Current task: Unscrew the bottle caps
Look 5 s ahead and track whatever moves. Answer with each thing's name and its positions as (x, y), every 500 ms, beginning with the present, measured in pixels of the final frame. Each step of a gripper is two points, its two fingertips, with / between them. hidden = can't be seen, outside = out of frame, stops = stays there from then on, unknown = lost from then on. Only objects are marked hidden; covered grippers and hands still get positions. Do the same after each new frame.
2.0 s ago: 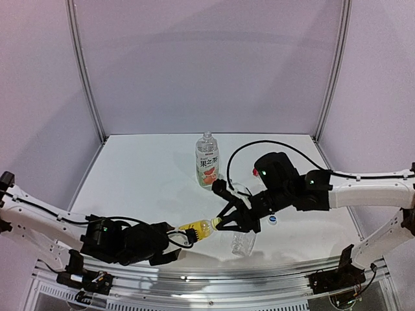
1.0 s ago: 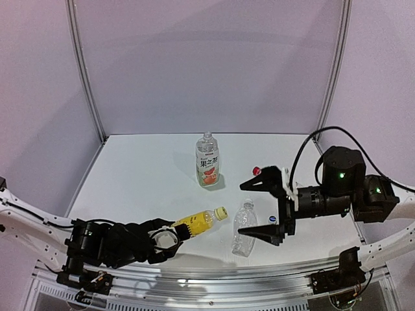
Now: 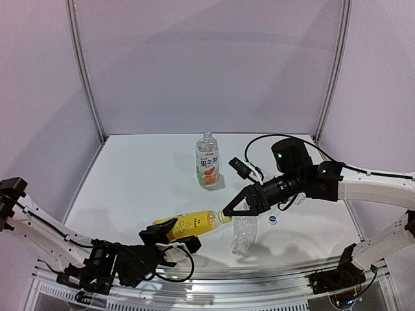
yellow juice bottle: (187, 225) (185, 224) (184, 224) (185, 221) (183, 219) (183, 223) (182, 223) (182, 223) (185, 230) (183, 223) (181, 216)
yellow bottle cap: (225, 217) (222, 216) (219, 216) (213, 208) (211, 204) (218, 213) (217, 213) (217, 212) (220, 224) (215, 213) (210, 202)
left gripper: (178, 218)/(182, 236) (176, 218)/(180, 236) (176, 218)/(180, 235) (173, 218)/(182, 235) (171, 216)/(180, 233) (174, 220)/(178, 235) (174, 219)/(178, 235) (175, 219)/(178, 235) (177, 225)/(178, 241) (173, 220)/(178, 235) (169, 215)/(178, 229)
right gripper: (222, 211)/(224, 215) (222, 213)/(224, 218) (221, 211)/(220, 220) (229, 213)/(230, 234) (241, 164)/(231, 195) (215, 199)/(217, 205) (213, 205)/(215, 211) (215, 207)/(215, 215) (222, 218)/(220, 230) (220, 208)/(220, 218) (218, 199)/(219, 206)

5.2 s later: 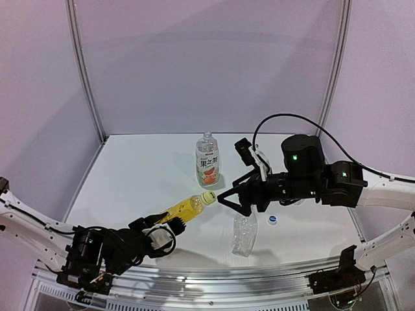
yellow juice bottle: (180, 213) (180, 212) (179, 212) (178, 212) (176, 209) (173, 205) (175, 207) (179, 213) (177, 210) (176, 205) (175, 204)
yellow bottle cap: (208, 198) (207, 197) (206, 195) (206, 196) (202, 192) (195, 185) (198, 188) (207, 197) (205, 198) (204, 208) (197, 232)
left gripper: (168, 213)/(178, 226) (168, 212)/(177, 225) (167, 211)/(176, 225) (167, 212)/(176, 225) (164, 210)/(174, 223) (159, 207)/(171, 219) (162, 209)/(173, 221) (167, 214)/(176, 226) (165, 211)/(175, 223) (163, 208)/(174, 220) (161, 206)/(174, 219)
right gripper: (218, 196)/(219, 201) (211, 193)/(212, 198) (206, 190)/(208, 195) (211, 187)/(213, 193) (210, 189)/(212, 195) (206, 193)/(207, 198) (214, 199)/(215, 205) (197, 195)/(199, 200) (202, 194)/(204, 199) (208, 198)/(210, 203) (208, 199)/(210, 204)

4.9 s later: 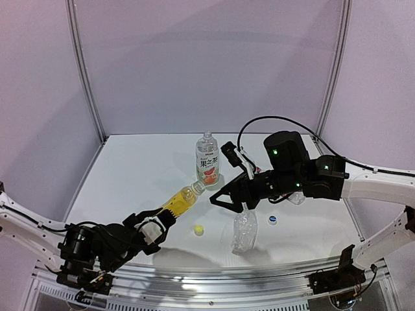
yellow juice bottle: (176, 205) (170, 196) (174, 203) (176, 205) (176, 198) (225, 171) (236, 155) (237, 159) (236, 165) stops
yellow bottle cap: (198, 230) (193, 238) stops
left gripper: (163, 207)/(174, 220) (156, 200)/(170, 214) (160, 205)/(174, 222) (161, 206)/(175, 223) (153, 202)/(180, 227) (135, 192)/(171, 216) (136, 193)/(171, 217) (138, 194)/(172, 219) (139, 195)/(173, 220) (139, 195)/(173, 220) (153, 195)/(184, 220)
right gripper: (209, 198)/(211, 203) (204, 202)/(207, 207) (186, 198)/(188, 204) (184, 184)/(185, 190) (184, 170)/(184, 177) (226, 147)/(235, 154) (231, 129)/(239, 137) (232, 131)/(239, 139) (230, 138)/(238, 144) (228, 136)/(236, 146) (241, 139)/(251, 147)

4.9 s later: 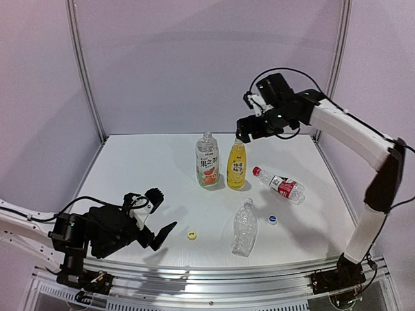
clear unlabeled plastic bottle: (244, 230) (244, 230) (244, 230) (248, 236) (247, 240) (236, 235) (211, 238) (187, 242) (186, 238) stops
white and blue bottle cap: (248, 203) (248, 203) hidden (255, 211) (258, 214) (252, 209) (235, 213) (218, 220) (216, 216) stops
left gripper: (144, 195)/(176, 222) (206, 192)/(232, 209) (242, 208)/(262, 211) (239, 225)/(259, 228) (237, 228)/(254, 233) (228, 224)/(243, 229) (206, 228)/(219, 235) (183, 234)/(194, 244) (181, 230)/(191, 246) stops
right gripper: (237, 135)/(246, 142) (268, 166)/(280, 182) (269, 162)/(283, 181) (268, 163)/(281, 181) (267, 163)/(281, 181) (267, 163)/(281, 181) (251, 179)/(259, 190) (232, 196)/(234, 200) (221, 206)/(223, 210) (215, 210)/(218, 214) (213, 215)/(216, 221)

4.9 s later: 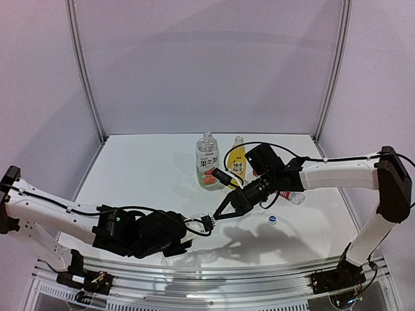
clear unlabeled plastic bottle: (185, 238) (182, 235) (183, 237) (189, 236) (191, 229) (189, 231) (186, 222) (185, 219) (184, 219) (184, 219) (189, 224)
white and blue bottle cap: (215, 217) (211, 223) hidden hidden (221, 220) (220, 230) (218, 219) (216, 214) (215, 213) (215, 213) (220, 221)
left gripper: (180, 230)/(192, 246) (178, 220)/(192, 240) (179, 222)/(191, 242) (184, 220)/(196, 240) (184, 216)/(195, 241) (182, 218)/(190, 239) (176, 212)/(185, 229) (173, 210)/(180, 231) (172, 213)/(178, 237) (172, 213)/(178, 237) (175, 217)/(181, 242)
right gripper: (213, 215)/(216, 220) (214, 216)/(213, 226) (214, 220)/(215, 231) (220, 219)/(220, 231) (222, 215)/(224, 228) (221, 223)/(223, 236) (240, 187)/(232, 215) (235, 189)/(228, 210) (218, 211)/(219, 216) (214, 211)/(215, 216) (222, 214)/(220, 227)

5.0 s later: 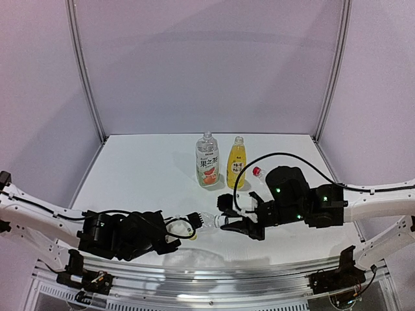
clear unlabeled plastic bottle: (189, 224) (185, 226) (185, 219) (182, 217) (183, 216) (187, 217) (186, 220) (180, 206) (151, 186) stops
white and blue bottle cap: (220, 221) (216, 222) (218, 214) (215, 212) (216, 209) (219, 213) (233, 202) hidden (246, 186) hidden hidden
left gripper: (175, 217)/(181, 242) (173, 220)/(179, 244) (173, 213)/(179, 238) (170, 212)/(177, 237) (171, 210)/(177, 235) (174, 211)/(180, 236) (173, 216)/(178, 239) (166, 202)/(174, 220) (140, 188)/(151, 195) stops
right gripper: (222, 214)/(220, 227) (219, 210)/(218, 224) (242, 162)/(229, 189) (220, 202)/(219, 211) (216, 209)/(217, 215) (220, 208)/(220, 219) (233, 195)/(235, 209) (242, 175)/(240, 186) (247, 181)/(242, 193) (244, 216)/(251, 228) (240, 239)/(254, 251)

